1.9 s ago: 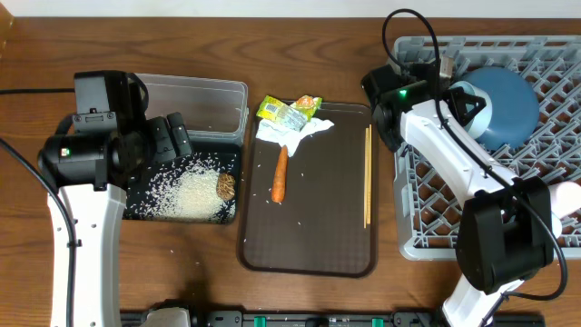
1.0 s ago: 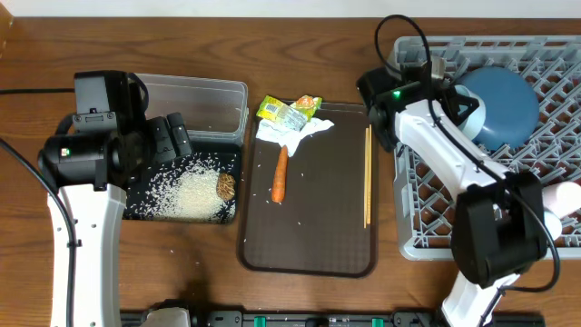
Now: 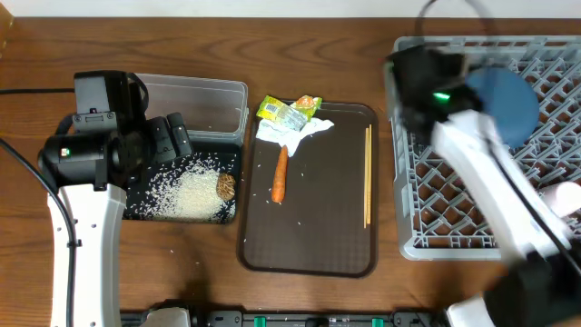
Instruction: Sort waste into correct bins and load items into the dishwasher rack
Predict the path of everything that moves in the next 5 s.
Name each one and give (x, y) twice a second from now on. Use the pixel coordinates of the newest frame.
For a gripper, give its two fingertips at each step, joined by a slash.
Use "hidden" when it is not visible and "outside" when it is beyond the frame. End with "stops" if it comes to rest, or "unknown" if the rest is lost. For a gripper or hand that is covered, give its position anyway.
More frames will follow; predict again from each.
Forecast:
light blue bowl: hidden (465, 134) (467, 130) (479, 109) hidden (482, 98) (466, 106) (456, 108) (458, 107) (454, 109) (443, 113)
robot's right gripper: (446, 102)/(475, 104) (503, 120)/(533, 141) (484, 137)/(492, 143) (508, 128)/(508, 128) (523, 96)/(523, 96) (496, 91)/(496, 91) (475, 95)/(475, 95) (470, 98)/(470, 98) (478, 95)/(478, 95) (471, 97)/(471, 97) (441, 104)/(450, 98)

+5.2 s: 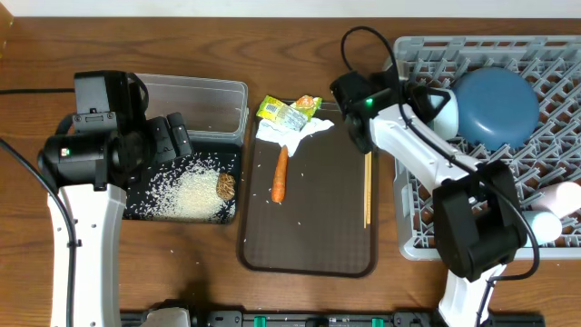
light blue bowl: (436, 114) (429, 116) (430, 117) (431, 117) hidden hidden hidden (417, 122) stops
robot's right gripper: (431, 106)/(445, 97) (396, 117)/(412, 103) (391, 120)/(413, 103) (384, 125)/(421, 100) (368, 131)/(403, 104) (370, 122)/(412, 98) (359, 116)/(400, 93) (315, 125)/(340, 120) (285, 116)/(312, 113) (322, 151)/(337, 149) (348, 164)/(358, 164)

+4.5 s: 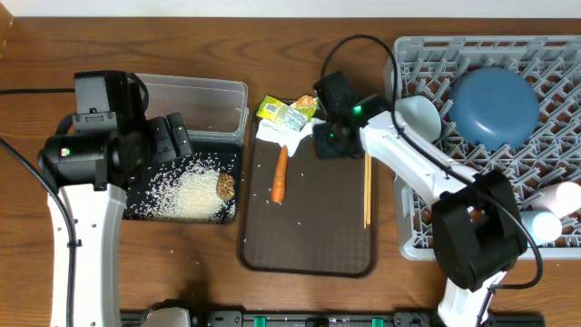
wooden chopstick: (366, 178) (364, 178) (362, 177) (360, 177) (360, 177) (360, 177) (355, 176) (361, 165) (423, 118) (468, 118) (459, 157)
robot's right gripper: (322, 151)/(337, 149) (348, 164)/(358, 164) (359, 175)/(368, 175) (358, 178)/(365, 178) (347, 179)/(364, 177) (350, 179)/(362, 179) (354, 183)/(354, 183) (344, 169)/(344, 169) (415, 121)/(415, 121) (473, 124)/(473, 124) (467, 145)/(485, 146)

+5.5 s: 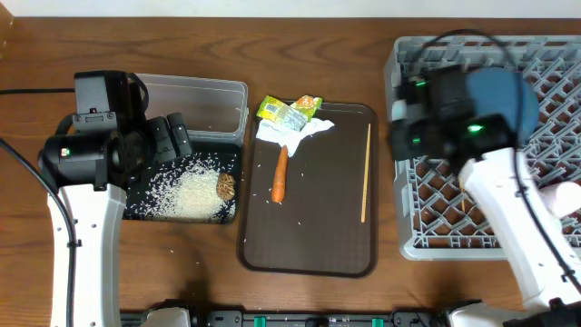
wooden chopstick: (366, 174) (366, 174) (361, 162) (355, 151) (396, 126) (460, 113) (456, 143) stops
robot's left gripper: (133, 148)/(183, 134) (133, 148)/(183, 134) (133, 148)/(183, 134) (133, 148)/(183, 134) (133, 148)/(183, 134) (133, 148)/(183, 134) (133, 148)/(183, 134) (133, 148)/(183, 134) (146, 139)/(193, 126) (212, 111)/(253, 116) (271, 101)/(303, 116)
robot's right gripper: (383, 138)/(395, 135) (349, 174)/(356, 173) (360, 177)/(368, 177) (358, 178)/(358, 178) (378, 121)/(378, 121) (482, 119)/(482, 119) (464, 134)/(488, 132) (412, 109)/(464, 100) (414, 112)/(467, 106) stops

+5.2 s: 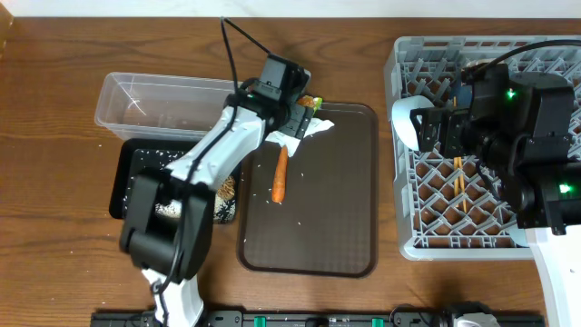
yellow-green snack wrapper: (290, 112) (289, 113) (289, 115) (292, 120) (296, 125) (305, 134) (304, 134) (254, 108) (214, 86) (205, 120) (205, 120)
white crumpled napkin: (292, 134) (291, 132) (290, 130) (295, 133) (299, 135) (306, 142) stops
robot's left gripper: (275, 105)/(305, 119) (287, 120)/(296, 125) (282, 112)/(292, 117) (280, 111)/(300, 122) (283, 127)/(299, 136) (295, 140)/(301, 144) (297, 136)/(298, 136) (259, 105)/(260, 105) (203, 98)/(216, 98) (266, 117)/(284, 124) (306, 141)/(322, 153)

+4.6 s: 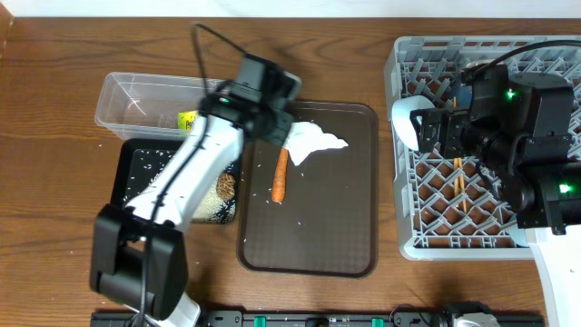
white crumpled napkin: (306, 142) (306, 142) (306, 140) (277, 119) (222, 87) hidden (199, 114) stops
robot's left gripper: (277, 119)/(294, 128) (305, 141)/(321, 153) (307, 149)/(308, 150) (281, 111)/(282, 112) (201, 98)/(216, 100) (220, 119)/(242, 122) (274, 170)/(291, 178) (273, 182)/(290, 189) (269, 185)/(285, 193) (270, 186)/(285, 195) (270, 192)/(278, 198)

